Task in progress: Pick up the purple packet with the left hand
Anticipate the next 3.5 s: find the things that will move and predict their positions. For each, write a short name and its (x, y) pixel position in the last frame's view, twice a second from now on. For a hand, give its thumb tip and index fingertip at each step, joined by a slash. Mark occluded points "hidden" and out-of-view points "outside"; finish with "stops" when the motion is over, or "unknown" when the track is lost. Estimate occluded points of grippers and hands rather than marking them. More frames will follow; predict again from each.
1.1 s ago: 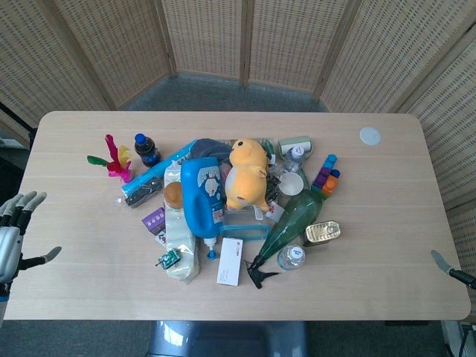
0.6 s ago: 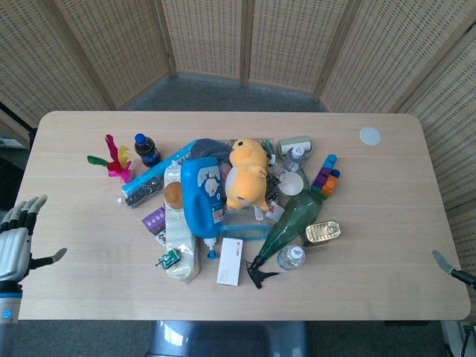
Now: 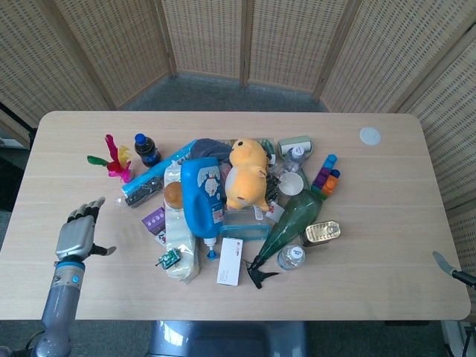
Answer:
purple packet: (155, 220) (155, 220) (155, 220) (155, 220) (155, 220) (154, 219) (148, 211) (129, 194)
left robot hand: (115, 248)/(104, 198) (138, 240)/(136, 192) (146, 242)/(142, 196) (161, 238)/(156, 193) (162, 233)/(156, 199) (160, 231)/(156, 205) (149, 224)/(148, 200) (129, 209)/(128, 181)

